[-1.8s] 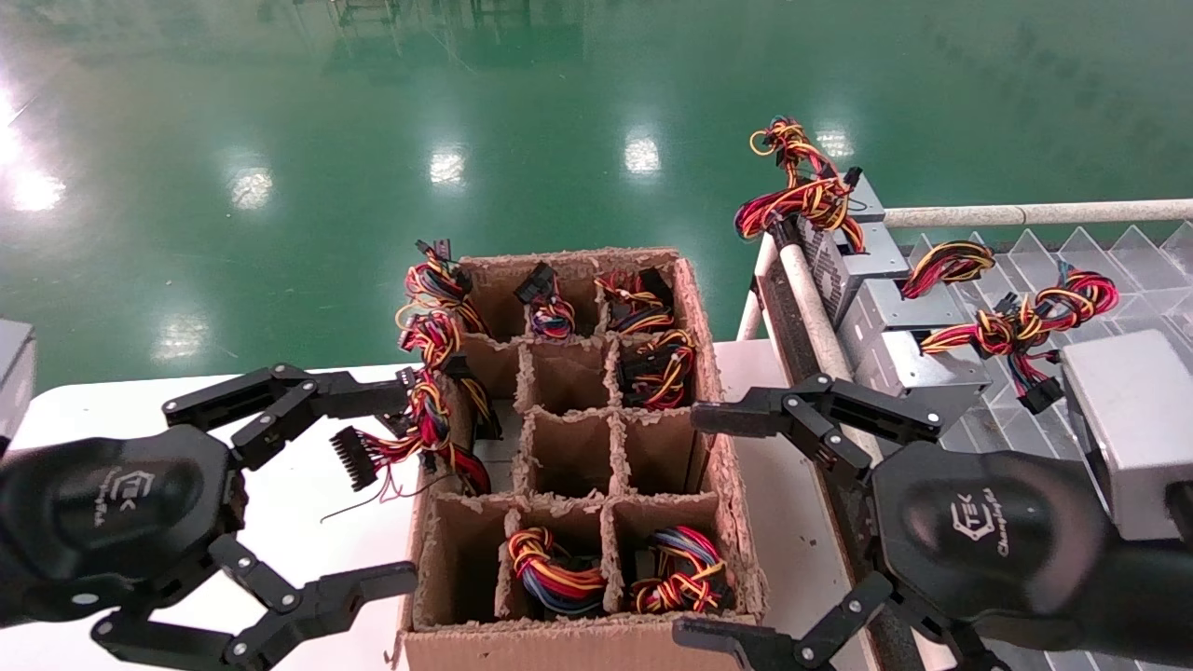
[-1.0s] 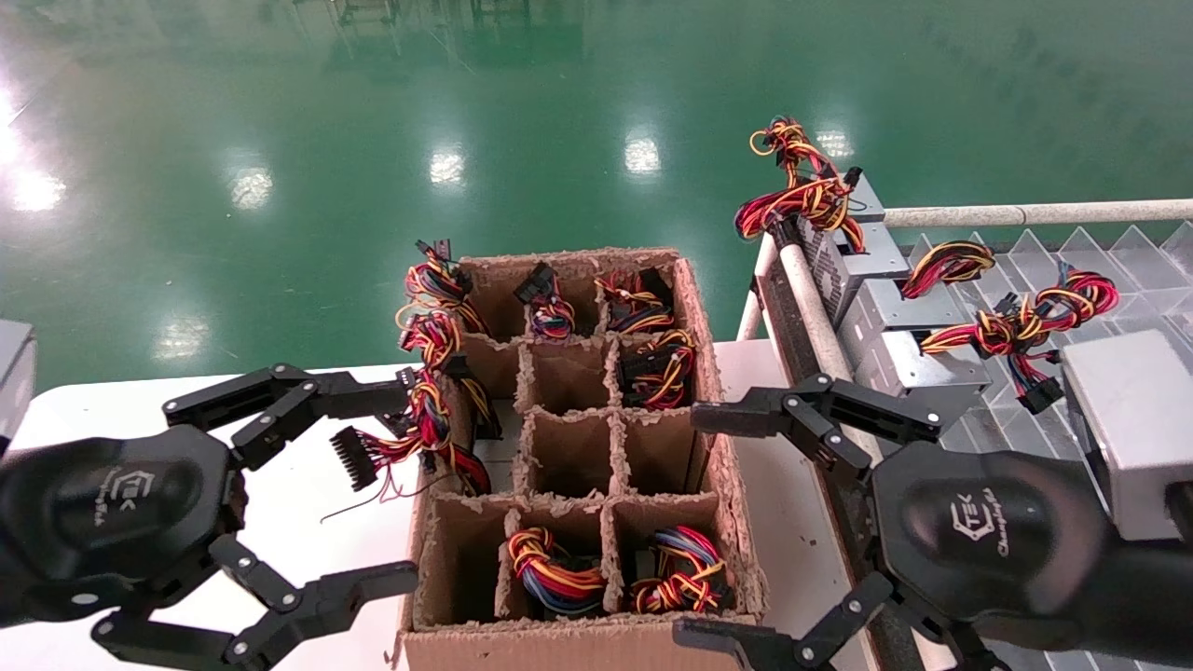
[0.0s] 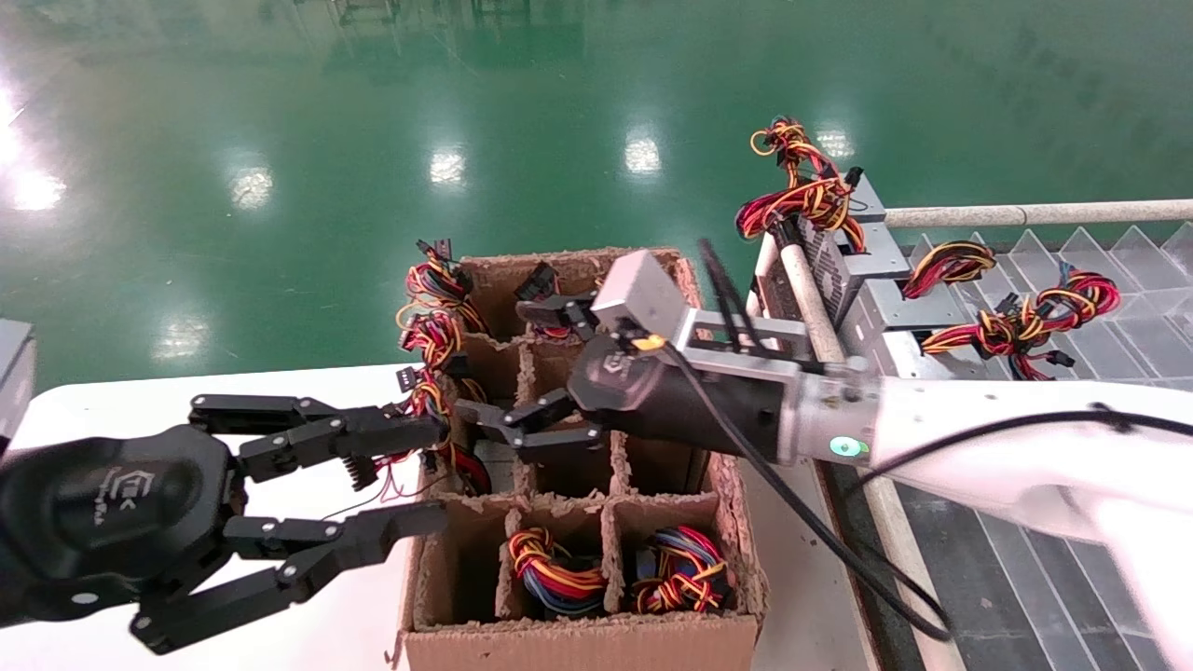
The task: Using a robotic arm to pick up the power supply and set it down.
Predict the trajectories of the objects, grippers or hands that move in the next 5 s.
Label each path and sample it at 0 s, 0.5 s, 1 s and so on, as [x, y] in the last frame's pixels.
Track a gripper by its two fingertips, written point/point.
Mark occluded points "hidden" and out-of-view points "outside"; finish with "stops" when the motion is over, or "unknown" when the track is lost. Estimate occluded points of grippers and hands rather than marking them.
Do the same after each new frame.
grey power supply with coloured cables: [470, 481] [470, 481] [470, 481] [470, 481] [474, 463] [494, 374] [515, 285] [566, 210] [738, 186] [910, 162] [967, 182]
robot's left gripper: [436, 526]/[433, 429] [444, 489]/[443, 459] [445, 478]/[444, 469] stops
robot's right gripper: [469, 433]/[512, 350] [397, 458]/[441, 378] [392, 494]/[429, 416] [398, 494]/[423, 443] [410, 462]/[422, 440] [415, 384]/[426, 366] [424, 221]/[435, 201] outside outside outside [990, 18]/[1007, 1]

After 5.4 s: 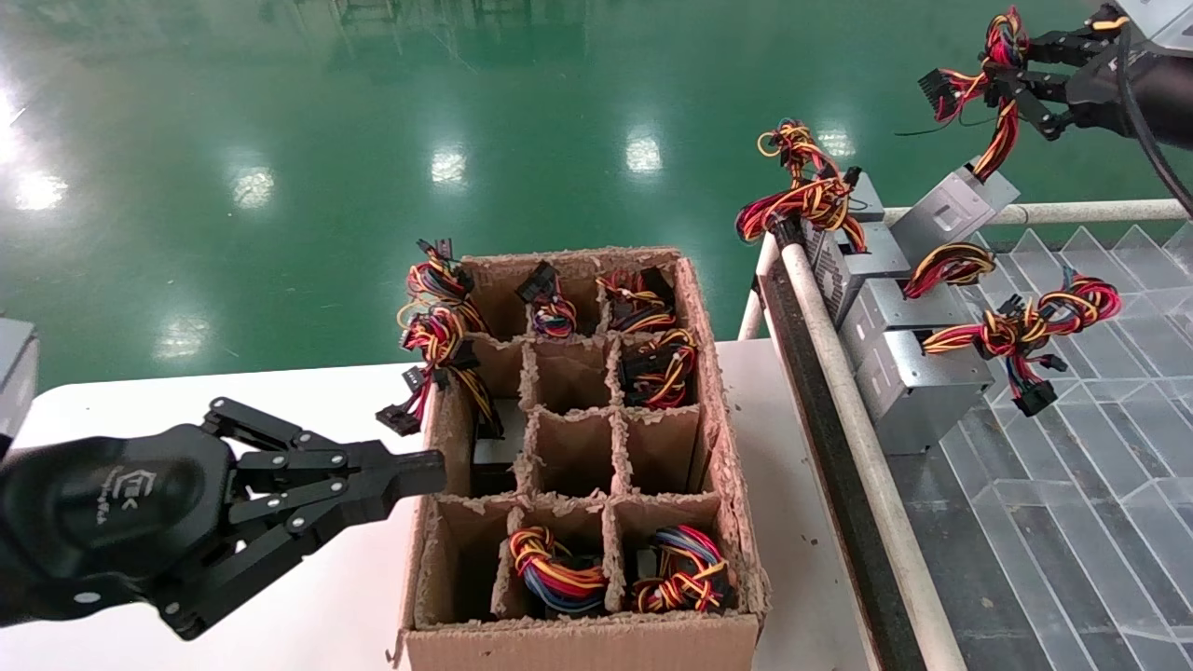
grey power supply with coloured cables: [951, 220] [970, 210] [973, 199] [944, 204] [920, 214] [909, 222] [906, 226] [906, 227] [902, 225] stops
robot's right gripper: [989, 68]/[1004, 53] [1029, 67]/[1044, 51] [991, 70]/[1003, 53] [928, 84]/[939, 67] [894, 100]/[904, 84] [882, 114]/[892, 99] [898, 135]/[909, 122] [888, 115]/[908, 97] [873, 86]/[918, 48] [851, 109]/[915, 51] [804, 180]/[861, 109]

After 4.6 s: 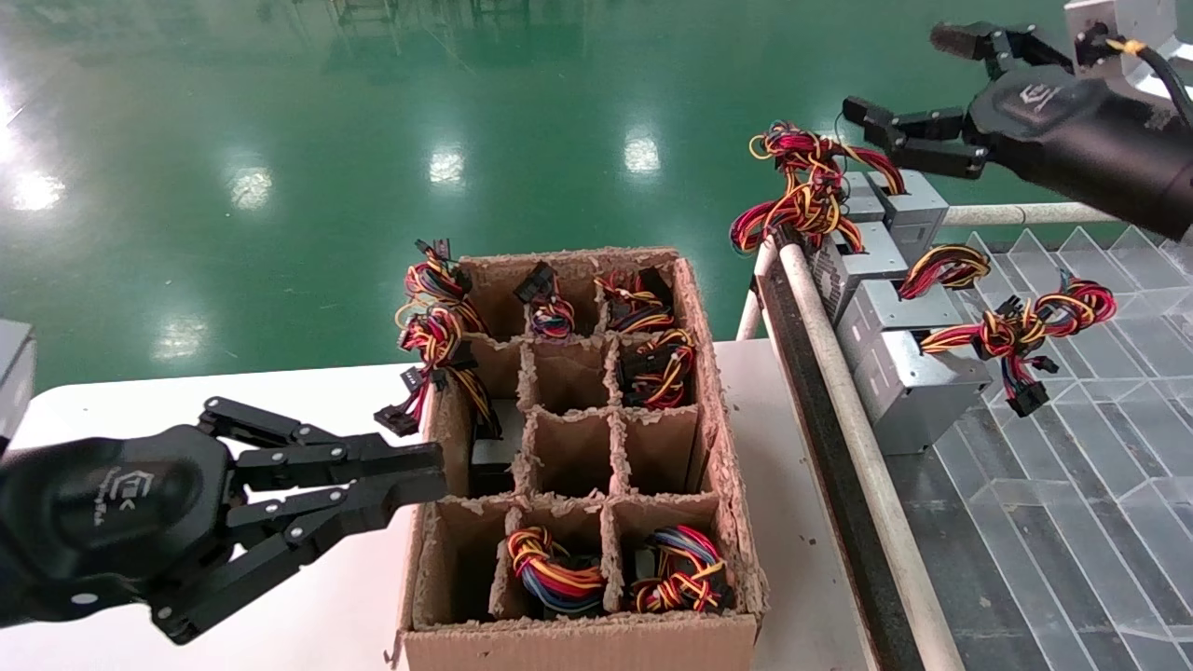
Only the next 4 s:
robot's left gripper: [445, 479]/[444, 467] [443, 501]/[440, 448] [430, 542]/[425, 418] [414, 570]/[410, 401] stops
robot's right gripper: [844, 119]/[908, 58] [791, 203]/[846, 128] [726, 385]/[757, 279] outside/[691, 494] outside/[690, 498] [692, 663]/[693, 484] stops

